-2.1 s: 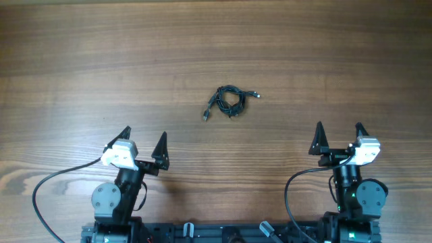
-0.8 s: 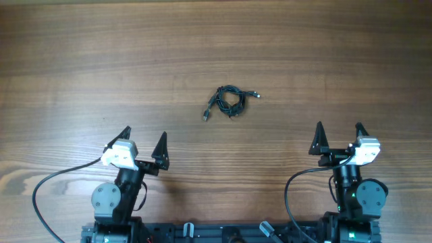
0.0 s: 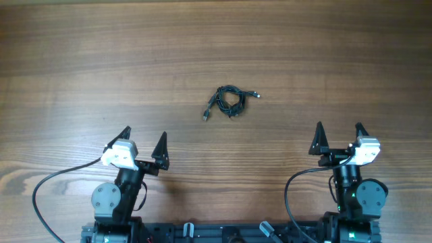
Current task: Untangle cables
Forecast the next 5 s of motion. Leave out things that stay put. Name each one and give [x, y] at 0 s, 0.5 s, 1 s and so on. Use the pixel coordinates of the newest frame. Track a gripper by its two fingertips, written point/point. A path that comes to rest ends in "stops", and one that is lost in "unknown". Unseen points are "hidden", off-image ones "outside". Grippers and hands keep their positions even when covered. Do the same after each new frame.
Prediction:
robot's left gripper: [130, 127]/[164, 132] [130, 125]/[164, 131] [131, 133]/[164, 138] [132, 133]/[164, 135] [129, 126]/[163, 126] [143, 124]/[174, 127] [146, 127]/[175, 127] [146, 114]/[174, 108] [159, 110]/[188, 105] [180, 92]/[202, 90] [216, 109]/[239, 111]

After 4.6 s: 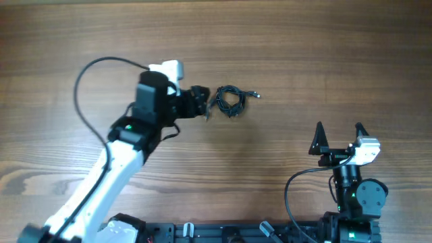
black cable bundle: [230, 101] [230, 101] [230, 101] [230, 101] [230, 101] [230, 101] [231, 101] [231, 104] [231, 107] [231, 107] [221, 115]
robot's left gripper: [186, 92]/[209, 91] [216, 110]/[239, 112] [215, 116]/[238, 117] [214, 119]/[239, 119] [213, 120]/[239, 120] [214, 116]/[241, 117] [222, 95]/[244, 95] [229, 107]/[229, 107] [203, 94]/[221, 89] [210, 96]/[224, 97] [214, 105]/[214, 105]

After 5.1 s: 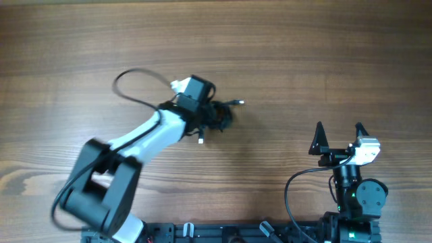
black cable bundle: [218, 117] [211, 111] [211, 111] [208, 110] [205, 113] [207, 127] [206, 127] [204, 125] [200, 116] [197, 107] [201, 109]
robot's left gripper: [206, 110]/[206, 110] [186, 99]/[210, 89] [188, 101]/[206, 101] [196, 104]/[197, 104] [194, 99]/[195, 100] [184, 106]/[214, 110] [198, 142]/[214, 115] [198, 134]/[198, 133] [182, 107]/[183, 107] [183, 107]/[183, 107] [187, 109]/[187, 109]
robot's right gripper: [319, 123]/[356, 124] [319, 123]/[356, 124] [319, 123]/[356, 124] [319, 123]/[356, 124] [319, 123]/[356, 124] [319, 123]/[356, 124] [319, 123]/[356, 124] [319, 123]/[356, 124] [319, 123]/[354, 124] [304, 127]/[308, 133] [286, 135]/[292, 139]

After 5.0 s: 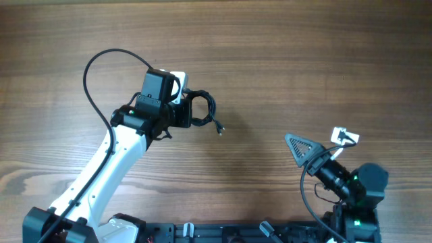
black cable bundle: [201, 109] [201, 111] [207, 118] [210, 126] [214, 134] [221, 132] [226, 122] [218, 120] [203, 113] stops
robot's left gripper: [187, 109]/[187, 109] [187, 111]/[187, 111] [195, 114]/[195, 114] [198, 121]/[198, 121] [204, 131]/[205, 131] [200, 118]/[214, 125] [200, 125]/[218, 120] [206, 122]/[212, 120] [186, 109]/[187, 109] [187, 107]/[188, 107] [201, 110]/[201, 109]
robot's right gripper: [286, 135]/[292, 139] [278, 122]/[287, 126] [270, 130]/[277, 131] [230, 142]/[238, 132] [223, 131]/[234, 125] [226, 123]/[227, 123] [235, 109]/[236, 110] [227, 112]/[228, 112] [220, 127]/[229, 123] [205, 138]/[218, 130] [211, 133]/[214, 130]

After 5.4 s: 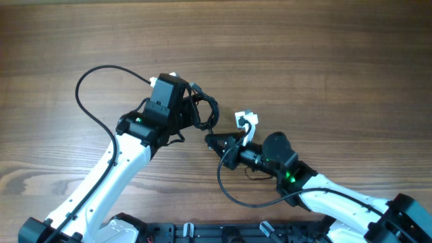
black cable bundle: [205, 112] [219, 110] [228, 112] [221, 110] [217, 120] [225, 131] [226, 128] [230, 122] [229, 114] [205, 103] [217, 111]
robot's left gripper: [191, 109]/[191, 109] [203, 114]/[203, 114] [220, 122]/[220, 122] [210, 119]/[211, 119] [211, 131]/[211, 131] [213, 133]/[217, 138] [209, 124]/[216, 130] [207, 125]/[218, 129] [222, 127]/[222, 128] [190, 112]/[190, 112] [213, 124]/[214, 124]
robot's right gripper: [206, 138]/[206, 138] [216, 119]/[216, 119] [229, 115]/[230, 115] [227, 111]/[246, 119] [221, 127]/[244, 119] [227, 129]/[228, 128] [228, 127]/[229, 127] [233, 120]/[234, 120] [233, 119]/[235, 120] [226, 125]/[233, 127] [220, 116]/[223, 118]

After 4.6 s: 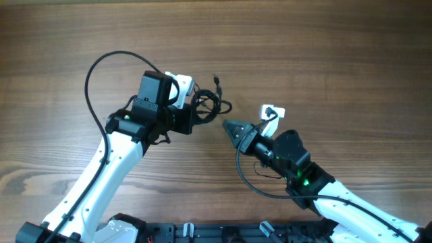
black cable bundle: [208, 105] [220, 113] [224, 118] [227, 120] [229, 122] [228, 122] [219, 114] [219, 117] [220, 114] [209, 98] [213, 97]
robot's left gripper: [194, 113]/[194, 113] [217, 127]/[217, 127] [214, 124]/[214, 124] [215, 125]/[215, 125] [223, 131]/[223, 131] [222, 131]/[223, 132] [204, 121]/[204, 121] [208, 126]/[208, 126] [207, 120]/[207, 121] [189, 100]/[189, 100] [204, 106]/[204, 106]
robot's right gripper: [224, 121]/[229, 123] [220, 117]/[222, 119] [218, 113]/[227, 119] [222, 115]/[226, 121] [227, 118]/[228, 120] [226, 115]/[227, 119] [225, 120]/[225, 120] [243, 103]/[243, 103] [260, 107]/[260, 108] [248, 93]/[251, 99] [223, 104]/[226, 109]

